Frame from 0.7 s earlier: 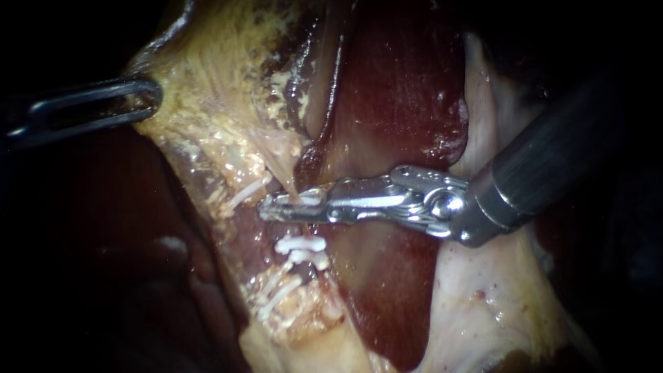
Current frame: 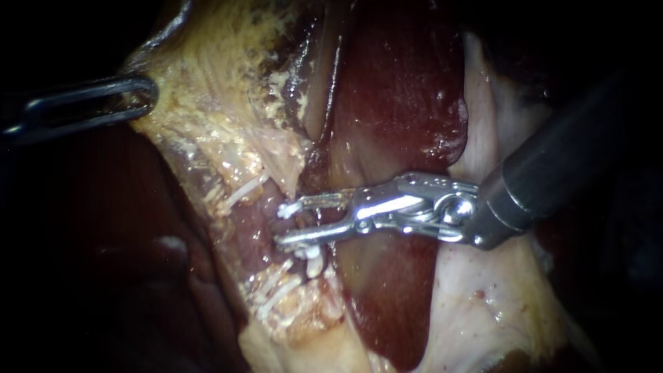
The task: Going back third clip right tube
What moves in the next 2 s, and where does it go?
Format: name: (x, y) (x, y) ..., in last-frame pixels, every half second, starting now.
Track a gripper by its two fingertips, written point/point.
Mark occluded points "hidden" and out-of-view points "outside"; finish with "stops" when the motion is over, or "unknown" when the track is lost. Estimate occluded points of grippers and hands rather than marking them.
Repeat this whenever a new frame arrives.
white surgical clip: (296, 208) (289, 209) (294, 210) (308, 211) (321, 211)
yellowish gallbladder with tubes: (237, 91) (238, 93) (249, 95) (267, 97) (285, 99)
left gripper: (155, 86)/(154, 98) (155, 85)/(154, 98) (174, 91)/(172, 104) (205, 100)/(203, 113) (236, 110)/(234, 122)
right gripper: (281, 208)/(276, 240) (317, 199)/(316, 248) (345, 190)/(346, 248) (367, 181)/(371, 244) (390, 171)/(396, 239)

